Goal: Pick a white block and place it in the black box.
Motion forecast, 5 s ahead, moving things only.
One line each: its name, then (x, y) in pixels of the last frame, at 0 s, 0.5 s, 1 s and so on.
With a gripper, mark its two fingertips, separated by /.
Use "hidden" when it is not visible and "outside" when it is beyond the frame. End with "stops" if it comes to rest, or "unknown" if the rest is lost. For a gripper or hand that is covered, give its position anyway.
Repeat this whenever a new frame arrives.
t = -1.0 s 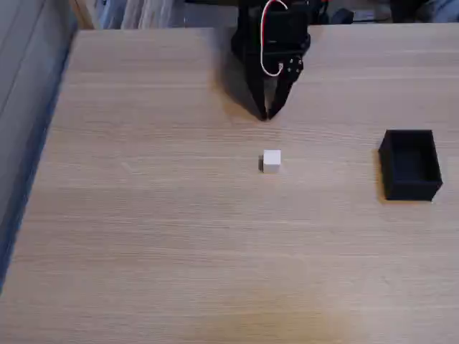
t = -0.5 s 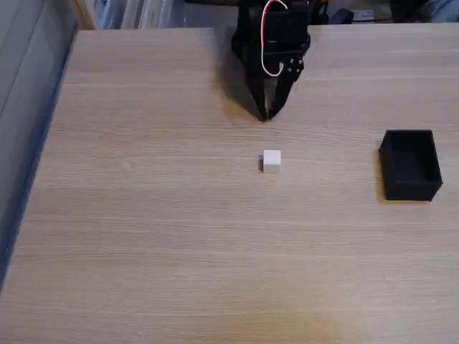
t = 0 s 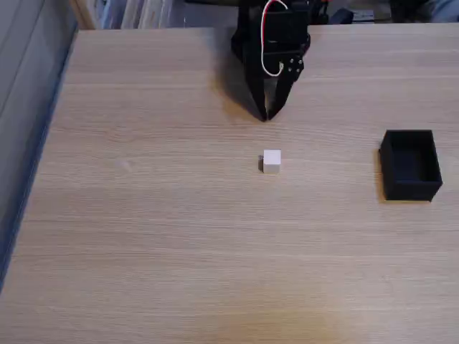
white block: (272, 161) (272, 161) (272, 161) (272, 161) (272, 161) (272, 161) (272, 161) (275, 157) (279, 150) (312, 135) (366, 121)
gripper: (268, 118)/(268, 118) (268, 118)/(268, 118) (266, 114)/(266, 114) (271, 107)/(273, 107) (270, 123)/(295, 123) (265, 146)/(292, 147) (259, 157)/(287, 158) (259, 167)/(284, 168) (259, 165)/(271, 165) (308, 129)/(321, 127) (356, 128)/(369, 125)

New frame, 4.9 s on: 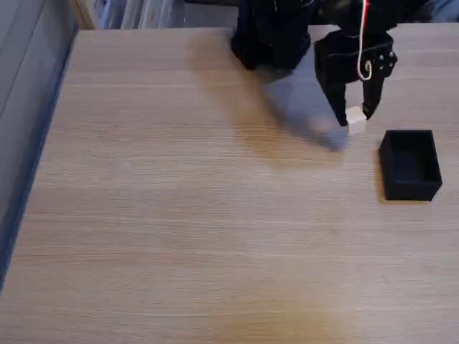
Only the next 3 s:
white block: (356, 120) (408, 124) (426, 138) (415, 151) (411, 156) stops
gripper: (346, 126)/(359, 123) (399, 131)/(412, 128) (420, 144)/(434, 141) (409, 148)/(437, 142) (328, 148)/(328, 148) (267, 139)/(267, 139) (268, 120)/(268, 120)

